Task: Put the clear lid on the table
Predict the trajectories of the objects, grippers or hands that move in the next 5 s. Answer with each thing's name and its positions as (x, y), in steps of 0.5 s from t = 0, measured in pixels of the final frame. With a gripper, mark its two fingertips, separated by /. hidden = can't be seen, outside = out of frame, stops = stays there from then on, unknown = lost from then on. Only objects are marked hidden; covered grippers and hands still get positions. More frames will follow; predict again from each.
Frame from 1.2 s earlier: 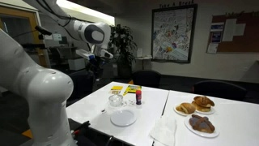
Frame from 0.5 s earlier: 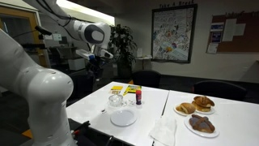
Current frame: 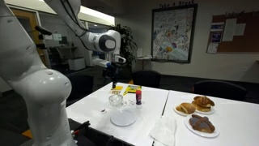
gripper: (114, 88)/(106, 84) (125, 88)/(117, 85) (122, 88)/(113, 85) (122, 87)/(113, 84) (121, 89)/(112, 86) (122, 91)/(114, 89) (121, 93)/(113, 90) (120, 94)/(113, 92) (118, 95)/(115, 94) (118, 93)/(116, 92) (118, 92)/(117, 92)

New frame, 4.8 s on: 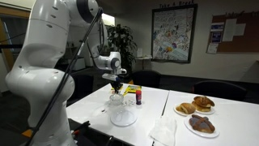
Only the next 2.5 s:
clear glass lid: (117, 97) (119, 94) (132, 93) (137, 96) (137, 99) (137, 99)
purple glue stick with red cap: (138, 97) (139, 97) (141, 98) (149, 105) stops
gripper: (118, 93)/(116, 92) (120, 90)/(119, 90) (133, 88)/(132, 88) (138, 92)/(137, 91) (138, 94)/(137, 94) (137, 90)/(133, 89)

